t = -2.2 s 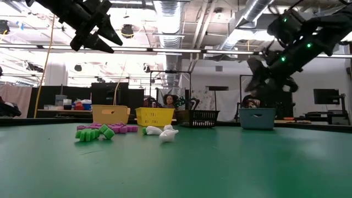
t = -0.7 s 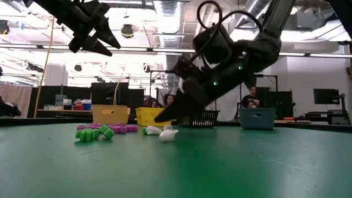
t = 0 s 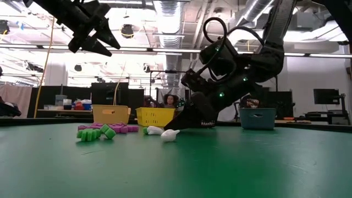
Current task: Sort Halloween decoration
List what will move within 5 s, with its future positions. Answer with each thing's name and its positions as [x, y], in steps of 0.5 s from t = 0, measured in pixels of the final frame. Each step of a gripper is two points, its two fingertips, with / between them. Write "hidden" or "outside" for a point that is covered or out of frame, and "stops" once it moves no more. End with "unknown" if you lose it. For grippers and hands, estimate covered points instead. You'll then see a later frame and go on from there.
robot's right gripper: [171, 139]/[172, 137] [171, 137]/[172, 136] [167, 119]/[169, 120] [174, 92]/[177, 93] [189, 91]/[192, 91] [196, 96]/[199, 97] [183, 89]/[186, 92] [175, 63]/[176, 68] [171, 87]/[170, 91] [153, 127]/[156, 126] [152, 136]/[157, 135]

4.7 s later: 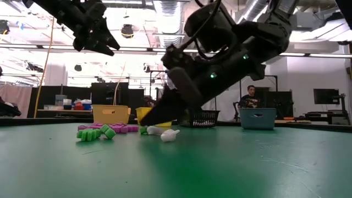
robot's left gripper: [115, 54]/[121, 48] [115, 54]/[120, 48] [115, 54]/[120, 48] [116, 54]/[120, 48] [116, 54]/[120, 48] [116, 54]/[120, 48] [119, 48]/[125, 41] [123, 41]/[129, 32] [126, 37]/[131, 26] stops
robot's right gripper: [143, 124]/[148, 125] [154, 139]/[159, 138] [158, 141]/[160, 140] [152, 135]/[155, 135] [152, 133]/[153, 133] [154, 126]/[154, 126] [172, 90]/[172, 90] [194, 85]/[194, 85] [191, 97]/[194, 98] [181, 72]/[182, 79] [175, 46]/[173, 57]

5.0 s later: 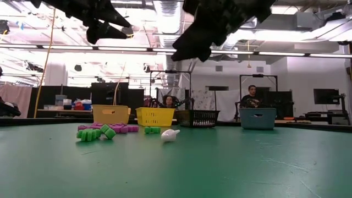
robot's left gripper: [127, 36]/[131, 25] [126, 39]/[130, 28] [124, 43]/[128, 32] [123, 45]/[127, 34] [123, 45]/[127, 33] [123, 44]/[127, 31] [123, 41]/[127, 27] [128, 33]/[131, 19] [130, 31]/[131, 16] [132, 25]/[133, 10] [132, 28]/[134, 14]
robot's right gripper: [175, 46]/[173, 57] [169, 52]/[171, 61] [153, 92]/[160, 96] [157, 143]/[168, 140] [169, 166]/[178, 161] [172, 164]/[174, 163] [153, 124]/[155, 125] [163, 85]/[164, 85] [179, 85]/[180, 85] [191, 99]/[192, 99] [196, 108]/[198, 109]

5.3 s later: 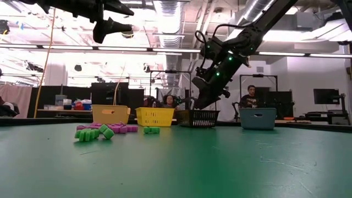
robot's left gripper: [132, 28]/[134, 14] [132, 28]/[134, 14] [132, 27]/[134, 13] [133, 24]/[135, 9] stops
robot's right gripper: [196, 108]/[199, 109] [188, 96]/[191, 98] [178, 32]/[178, 38] [161, 26]/[158, 35] [163, 28]/[159, 37] [163, 68]/[159, 71] [156, 91]/[153, 93] [145, 94]/[143, 95] [152, 109]/[148, 108] [152, 138]/[149, 136] [155, 145]/[154, 145]

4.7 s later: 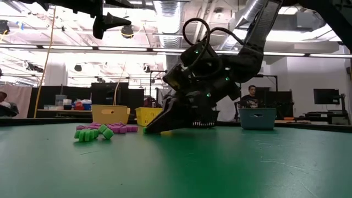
green spider decoration: [152, 130] [149, 129] [153, 91] hidden hidden hidden hidden hidden hidden hidden hidden
robot's left gripper: [131, 22]/[133, 7] [131, 21]/[133, 6] [131, 20]/[133, 5] [127, 13]/outside [123, 10]/outside stops
robot's right gripper: [154, 143]/[151, 141] [153, 140]/[153, 140] [151, 92]/[151, 92] [193, 69]/[194, 69] [235, 87]/[236, 87] [254, 100]/[256, 100] [252, 101]/[256, 101] [235, 94]/[242, 96] [210, 61]/[214, 66] [203, 50]/[205, 57] [142, 50]/[151, 56]

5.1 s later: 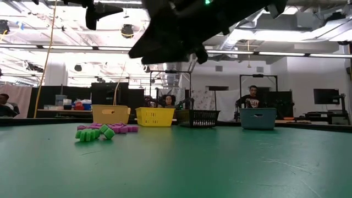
green spider decoration: [107, 131] [107, 131] [107, 131] [107, 131] [108, 132] [111, 132] [114, 132] [114, 132] [114, 132] [120, 126] [132, 101]
robot's left gripper: [123, 9]/outside [118, 8]/outside [114, 6]/outside [113, 9]/outside [113, 9]/outside [113, 9]/outside [113, 11]/outside [113, 14]/outside stops
robot's right gripper: [134, 55]/[144, 61] [99, 87]/[115, 92] [112, 106]/[129, 109] [108, 118]/[124, 120] [110, 124]/[127, 126] [129, 130]/[143, 131] [113, 91]/[126, 93] [112, 126]/[126, 128] [115, 150]/[129, 150] [115, 138]/[116, 138] [133, 95]/[134, 95]

